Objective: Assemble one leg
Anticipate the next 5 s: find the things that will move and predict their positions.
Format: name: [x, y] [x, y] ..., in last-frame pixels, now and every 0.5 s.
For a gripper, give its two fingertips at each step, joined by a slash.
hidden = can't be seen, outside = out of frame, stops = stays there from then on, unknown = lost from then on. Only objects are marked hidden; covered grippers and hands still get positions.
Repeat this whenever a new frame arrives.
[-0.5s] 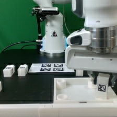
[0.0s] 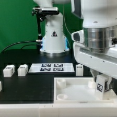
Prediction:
gripper: [100, 83]/[108, 87] [98, 82]/[111, 88] [94, 83]/outside [92, 86]/[114, 83] [98, 85]/[108, 84] [98, 84]/[109, 85] [101, 83]/[109, 87] [99, 82]/[112, 88] [93, 84]/outside [93, 86]/[114, 82] [95, 86]/[111, 82]

